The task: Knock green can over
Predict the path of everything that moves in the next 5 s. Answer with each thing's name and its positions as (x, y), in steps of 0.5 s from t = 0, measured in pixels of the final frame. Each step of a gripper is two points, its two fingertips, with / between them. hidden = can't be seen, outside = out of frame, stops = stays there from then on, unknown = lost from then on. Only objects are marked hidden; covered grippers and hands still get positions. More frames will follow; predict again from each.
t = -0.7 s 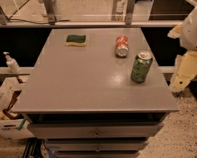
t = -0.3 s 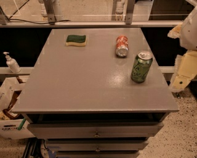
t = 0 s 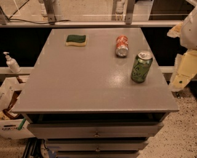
green soda can: (142, 67) (142, 67) (142, 67) (142, 67) (142, 67) (142, 67) (139, 65) (135, 64) (128, 66) (123, 67) (122, 68)
robot gripper: (172, 89)/(168, 34) (168, 88)/(164, 35) (162, 87)/(160, 37) (155, 86)/(156, 41) (149, 86)/(153, 45) (141, 84)/(146, 50) (135, 77)/(140, 54) (130, 73)/(136, 57) (125, 75)/(129, 60) (123, 77)/(124, 62) (125, 81)/(125, 62)

